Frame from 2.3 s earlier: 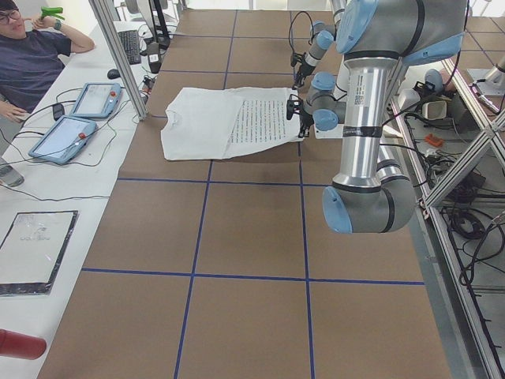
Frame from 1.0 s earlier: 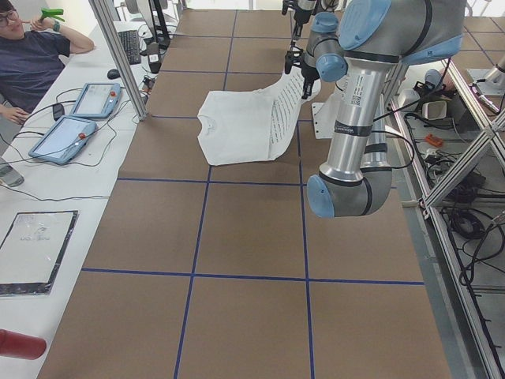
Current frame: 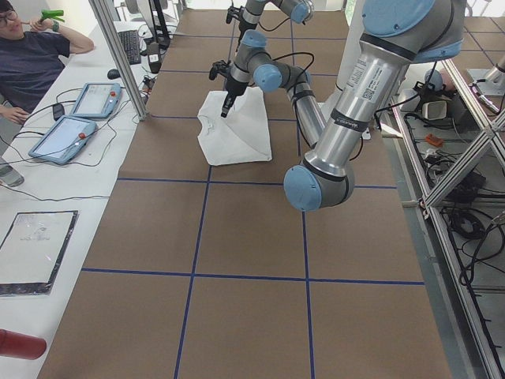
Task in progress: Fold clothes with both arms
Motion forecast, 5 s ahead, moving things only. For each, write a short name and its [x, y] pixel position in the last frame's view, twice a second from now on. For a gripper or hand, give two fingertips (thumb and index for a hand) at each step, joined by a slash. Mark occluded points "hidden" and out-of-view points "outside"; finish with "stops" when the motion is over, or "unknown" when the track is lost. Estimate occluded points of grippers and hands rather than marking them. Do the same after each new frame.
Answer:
white T-shirt: [235, 128] [234, 128] [234, 128] [233, 128] [233, 128] [233, 128] [233, 128] [232, 127] [232, 128] [226, 134] [216, 139]
robot's left gripper: [224, 116]/[224, 116] [208, 137]/[208, 137] [203, 144]/[204, 143] [211, 140]/[218, 129] [241, 153]/[247, 137] [264, 158]/[267, 142] [267, 160]/[269, 146] [267, 160]/[269, 150] [266, 156]/[266, 155] [235, 169]/[235, 169] [182, 171]/[182, 171]
robot's right gripper: [238, 53]/[238, 52] [222, 67]/[222, 66] [214, 72]/[214, 71] [211, 70]/[213, 61] [211, 70]/[214, 59] [213, 71]/[215, 60] [214, 70]/[216, 59] stops

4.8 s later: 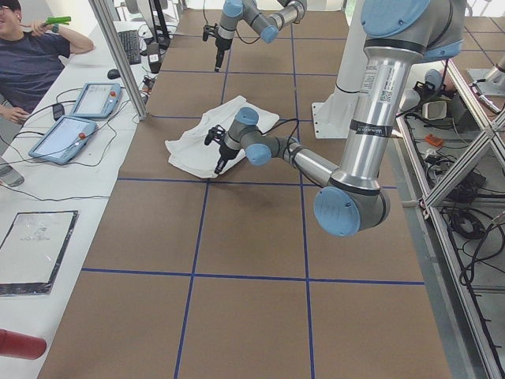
white T-shirt: [221, 139] [209, 140] [202, 141] [202, 141] [201, 142] [201, 142] [201, 142] [201, 142] [203, 141] [208, 137] [213, 133]
green plastic tool: [57, 21] [55, 23] [55, 27] [60, 35] [64, 42] [64, 44] [62, 41] [63, 40] [70, 46] [78, 50] [85, 55]
hand on the left: [26, 113]/[28, 118] [26, 113]/[28, 118] [32, 105]/[34, 110] [47, 83]/[51, 86] [62, 62]/[69, 62] [67, 51]/[75, 52] [67, 47]/[76, 50] [68, 45]/[78, 49] [72, 49]/[81, 52] [77, 51]/[85, 54] [82, 53]/[90, 56]
hand on the right: [37, 27]/[22, 26] [38, 27]/[26, 29] [41, 27]/[32, 30] [48, 28]/[40, 27] [54, 28]/[48, 24] [53, 29]/[47, 23] [48, 29]/[41, 24] [49, 29]/[43, 25] [62, 39]/[58, 35] [65, 45]/[62, 45] [67, 51]/[65, 55]
robot's left gripper: [205, 173]/[205, 173] [163, 166]/[163, 166] [159, 160]/[165, 154] [167, 162]/[179, 149] stops
robot's right gripper: [217, 72]/[218, 61] [219, 74]/[220, 64] [225, 86]/[230, 77] [225, 108]/[232, 100] [226, 114]/[231, 108] [227, 115]/[230, 111] [229, 116]/[231, 112] [229, 116]/[231, 113] [230, 116]/[231, 113] [230, 114]/[231, 114] [236, 102]/[237, 102]

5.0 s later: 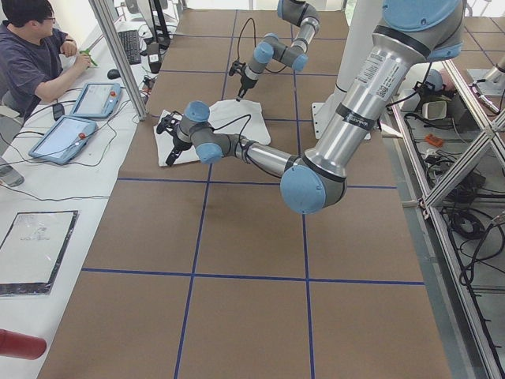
white T-shirt: [214, 133] [220, 128] [225, 124] [231, 120] stops
green plastic tool: [86, 55] [88, 59] [91, 63] [93, 67] stops
hand on the left: [82, 54]/[90, 56] [81, 55]/[89, 58] [80, 56]/[87, 59] [80, 58]/[86, 61] [80, 57]/[86, 60] [80, 56]/[87, 60] [75, 54]/[81, 57] [53, 46]/[62, 51] [46, 42]/[55, 45] stops
hand on the right: [67, 51]/[65, 56] [70, 53]/[70, 58] [73, 56]/[75, 61] [77, 58]/[80, 63] [77, 58]/[80, 63] [77, 58]/[80, 63] [75, 59]/[79, 64] [70, 63]/[73, 69] stops
robot's right gripper: [238, 100]/[239, 100] [259, 95]/[260, 95] [263, 96]/[264, 94] [242, 95]/[247, 85] [215, 103]/[222, 92] [205, 109]/[213, 96] [210, 108]/[215, 94] [209, 99]/[211, 83] [206, 87]/[205, 72] [216, 98]/[218, 83] [236, 108]/[239, 93]

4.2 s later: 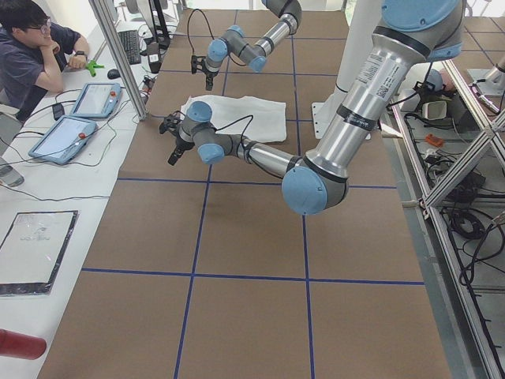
hand on the left: [47, 41]/[56, 43] [46, 41]/[56, 43] [46, 41]/[55, 43] [46, 41]/[55, 43] [46, 41]/[55, 42] [46, 41]/[55, 42] [46, 41]/[55, 42] [46, 42]/[55, 42] [45, 42]/[53, 39] [44, 41]/[49, 35] [39, 37]/[42, 30]
robot's left gripper: [172, 164]/[183, 150] [172, 164]/[183, 149] [172, 163]/[183, 149] [173, 165]/[184, 151] [173, 166]/[184, 152] [174, 164]/[185, 150] [198, 156]/[207, 141] [246, 144]/[249, 127] [273, 142]/[272, 125] [278, 141]/[276, 128] [279, 143]/[277, 130]
robot's right gripper: [208, 90]/[208, 74] [224, 104]/[227, 90] [244, 108]/[246, 93] [254, 109]/[256, 94] [264, 99]/[265, 83] [266, 86]/[265, 70] [266, 79]/[264, 67] [269, 72]/[269, 66] [269, 70]/[271, 65] [268, 74]/[271, 69] [269, 77]/[272, 72]

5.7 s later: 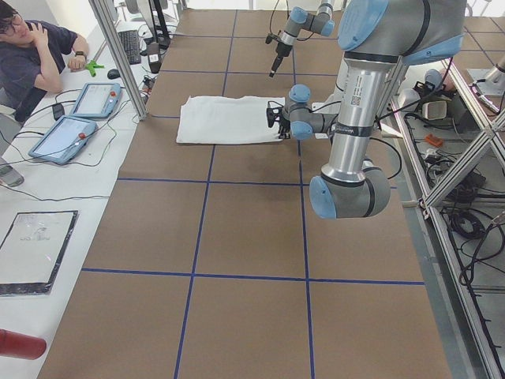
white T-shirt: [231, 120] [231, 120] [231, 120] [231, 120] [231, 120] [231, 120] [231, 120] [232, 120] [239, 118] [244, 119] [247, 120]
hand on the left: [33, 32]/[32, 24] [33, 33]/[32, 25] [33, 34]/[31, 26] [33, 36]/[30, 29] [31, 40]/[27, 32] [29, 36]/[25, 28] [26, 33]/[22, 24] stops
robot's left gripper: [280, 139]/[279, 133] [280, 137]/[279, 134] [280, 134]/[280, 134] [280, 133]/[280, 133] [280, 133]/[280, 133] [280, 132]/[279, 132] [279, 132]/[279, 132] [279, 131]/[279, 131] [285, 118]/[285, 118] [296, 101]/[296, 101] [270, 107]/[269, 107]
robot's right gripper: [270, 78]/[273, 73] [271, 80]/[275, 76] [276, 95]/[283, 90] [276, 102]/[286, 98] [276, 105]/[286, 102] [276, 107]/[285, 104] [277, 108]/[284, 105] [279, 106]/[280, 106] [285, 90]/[285, 90] [296, 73]/[296, 73] [267, 78]/[267, 78]

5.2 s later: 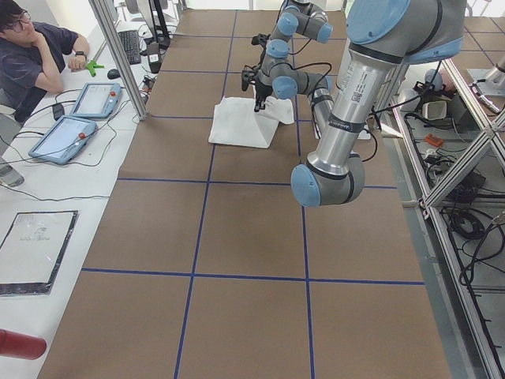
white T-shirt: [248, 121] [242, 123] [237, 125] [226, 129] [225, 130] [226, 128] stops
hand on the left: [26, 33]/[22, 24] [26, 33]/[22, 24] [27, 33]/[23, 24] [30, 31]/[27, 20] [31, 30]/[29, 18] [31, 29]/[29, 18] [33, 31]/[31, 20] [37, 35]/[36, 26] [52, 44]/[53, 36] [73, 56]/[78, 50] [95, 68]/[103, 64]
hand on the right: [69, 64]/[71, 69] [69, 64]/[71, 69] [69, 64]/[71, 69] [69, 64]/[71, 69] [69, 64]/[71, 69] [69, 64]/[71, 69] [68, 64]/[71, 69] [68, 64]/[70, 69] [67, 62]/[68, 68] [66, 60]/[65, 66] [65, 57]/[62, 64]
robot's left gripper: [257, 111]/[257, 111] [233, 119]/[233, 119] [221, 125]/[221, 125] [202, 129]/[202, 128] [191, 137]/[195, 129] [178, 150]/[189, 136] [180, 151]/[192, 137] [181, 152]/[193, 138] stops
robot's right gripper: [256, 81]/[256, 81] [239, 89]/[239, 89] [231, 93]/[231, 93] [223, 95]/[223, 95] [212, 100]/[219, 96] [223, 110]/[234, 101] [245, 124]/[251, 111] [253, 129]/[256, 116] [254, 124]/[255, 118] [241, 113]/[241, 112] [220, 98]/[221, 97]

